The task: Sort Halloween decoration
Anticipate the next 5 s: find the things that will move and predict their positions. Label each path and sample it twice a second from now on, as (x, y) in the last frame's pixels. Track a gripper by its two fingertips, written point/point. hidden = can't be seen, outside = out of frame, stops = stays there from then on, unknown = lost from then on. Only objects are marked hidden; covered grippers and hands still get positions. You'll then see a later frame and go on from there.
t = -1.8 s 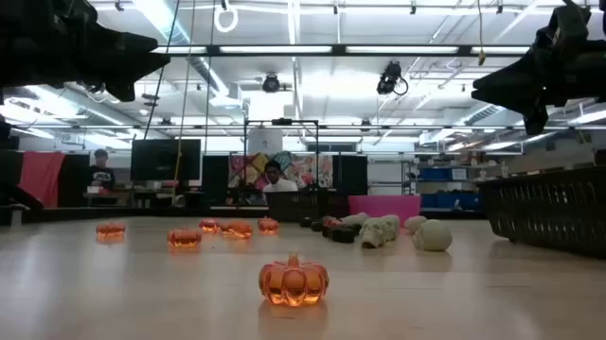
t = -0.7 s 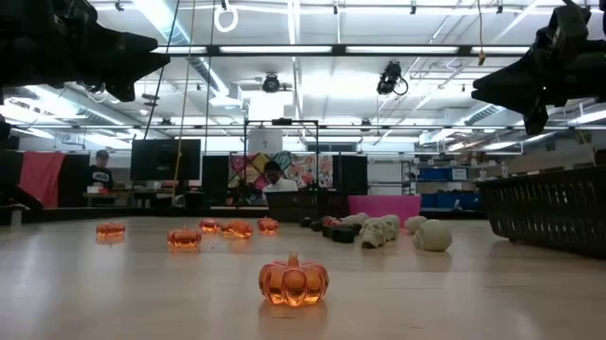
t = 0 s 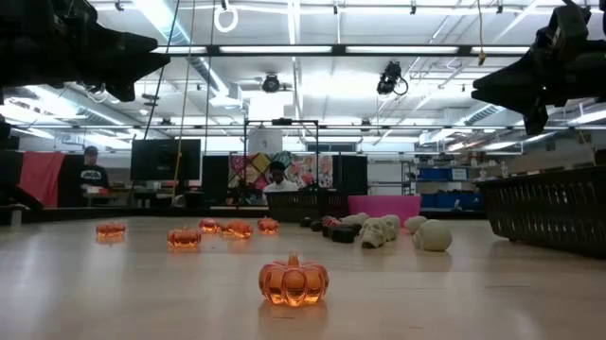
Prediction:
robot's left gripper: (165, 58)/(156, 46) (165, 58)/(156, 46) (165, 50)/(155, 33) (158, 20)/(147, 2) (173, 25)/(164, 8) (207, 39)/(203, 29) (217, 47)/(216, 39) (213, 62)/(213, 55) stops
robot's right gripper: (473, 86)/(472, 95) (473, 86)/(472, 95) (472, 91)/(471, 94) (475, 47)/(473, 57) (459, 6)/(456, 16) (388, 59)/(389, 66) (325, 143)/(326, 145) (266, 199)/(270, 194) (247, 208)/(250, 204) (259, 213)/(262, 210) (254, 234)/(258, 229)

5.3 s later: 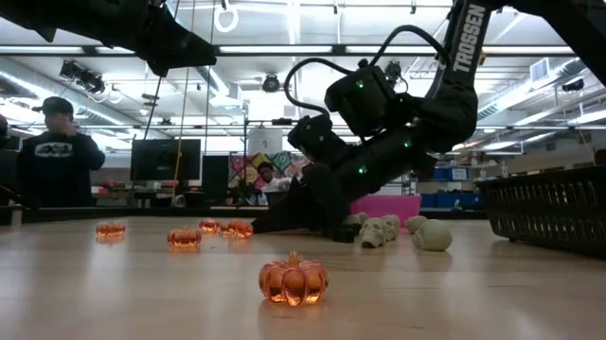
orange translucent pumpkin: (240, 230) (240, 230) (240, 230) (240, 230) (240, 230) (240, 230) (240, 230) (259, 230) (337, 233) stops
orange translucent pumpkin: (231, 228) (231, 228) (231, 228) (231, 228) (231, 228) (231, 228) (231, 228) (235, 227) (253, 225) (266, 224) (282, 223)
orange translucent pumpkin: (209, 226) (209, 226) (209, 226) (209, 226) (209, 226) (209, 226) (209, 226) (206, 225) (195, 224) stops
robot's left gripper: (214, 60)/(214, 52) (214, 60)/(213, 52) (214, 60)/(213, 52) (232, 79)/(233, 72) (240, 113)/(243, 108) (231, 102)/(233, 97) (225, 108)/(226, 103) stops
robot's right gripper: (256, 235)/(259, 231) (260, 231)/(262, 229) (270, 192)/(273, 189) (294, 162)/(299, 162) (298, 183)/(308, 183) (262, 143)/(274, 147) (211, 171)/(221, 176) (210, 231)/(220, 228) (231, 242)/(237, 239) (241, 239)/(243, 237) (255, 208)/(256, 207)

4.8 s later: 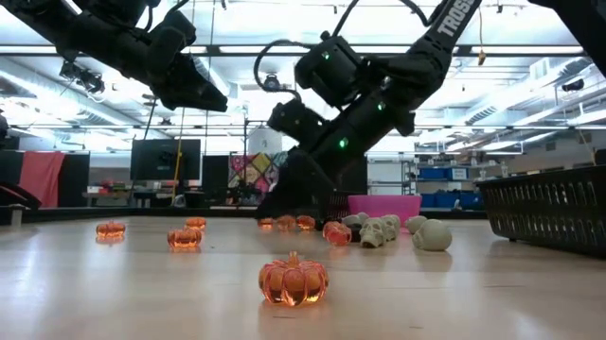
robot's right gripper: (255, 214)/(256, 212) (261, 191)/(263, 189) (266, 228)/(273, 222) (278, 236)/(281, 233) (286, 205)/(288, 203) (295, 164)/(300, 163) (302, 184)/(309, 183) (284, 147)/(293, 147) (246, 180)/(256, 181) (256, 217)/(267, 214) (258, 224)/(267, 219)

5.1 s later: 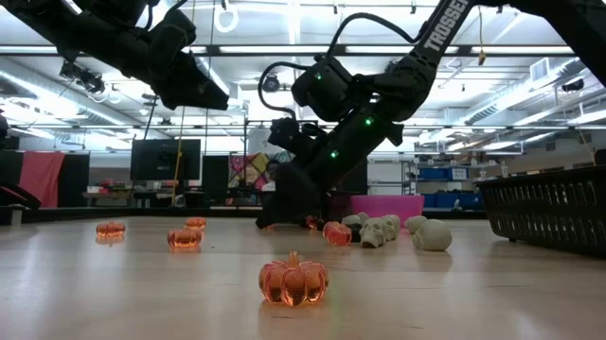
orange translucent pumpkin: (265, 222) (251, 225) (253, 224) (253, 224) (253, 224) (257, 224) (263, 224) stops
robot's left gripper: (226, 105)/(227, 100) (226, 105)/(227, 100) (226, 105)/(227, 101) (226, 105)/(227, 101) (225, 104)/(226, 99) (204, 110)/(204, 105) (205, 106)/(205, 100) (205, 105)/(205, 100) (205, 105)/(205, 100) (208, 101)/(208, 95) (209, 98)/(210, 92)
robot's right gripper: (257, 224)/(266, 219) (255, 224)/(258, 221) (264, 213)/(269, 208) (229, 176)/(247, 176) (179, 179)/(200, 178) (175, 227)/(191, 224) (188, 236)/(196, 233) (228, 205)/(232, 202) (280, 168)/(283, 166) (299, 187)/(306, 186) (333, 167)/(331, 164)

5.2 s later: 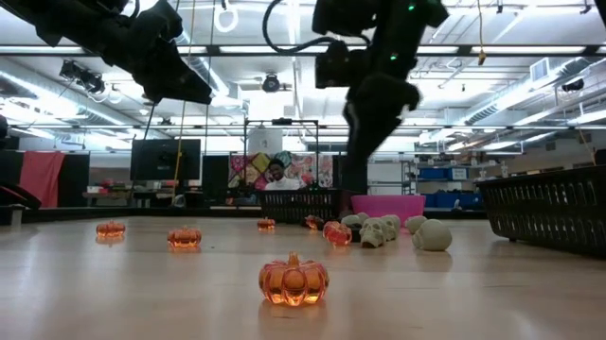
robot's left gripper: (209, 99)/(210, 93) (208, 101)/(208, 95) (206, 104)/(206, 98) (206, 104)/(206, 98) (206, 105)/(207, 99) (206, 105)/(208, 99) (215, 87)/(215, 82) stops
robot's right gripper: (354, 170)/(350, 167) (381, 203)/(376, 199) (390, 232)/(385, 226) (383, 230)/(381, 226) (365, 182)/(364, 180) (383, 194)/(382, 191) (377, 168)/(375, 165) (364, 193)/(357, 187) (358, 196)/(346, 191) (374, 221)/(359, 214) (375, 229)/(360, 224)

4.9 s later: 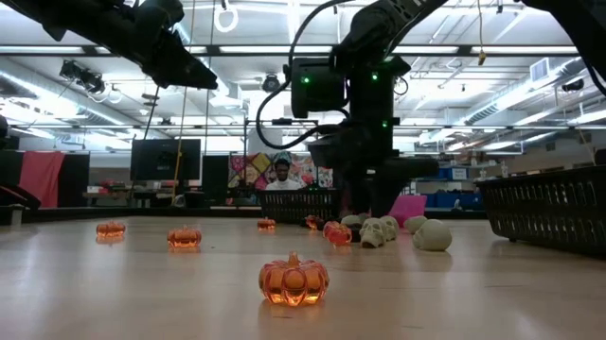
small white skull: (364, 221) (363, 199) (362, 178) (380, 175) hidden hidden hidden hidden hidden hidden hidden
robot's right gripper: (376, 229)/(361, 224) (369, 228)/(360, 225) (365, 189)/(358, 186) (388, 187)/(383, 185) (383, 154)/(376, 152) (394, 180)/(381, 179) (424, 219)/(409, 212) (417, 234)/(405, 229) (401, 212)/(394, 209) (397, 205)/(386, 202) (391, 212)/(378, 206)

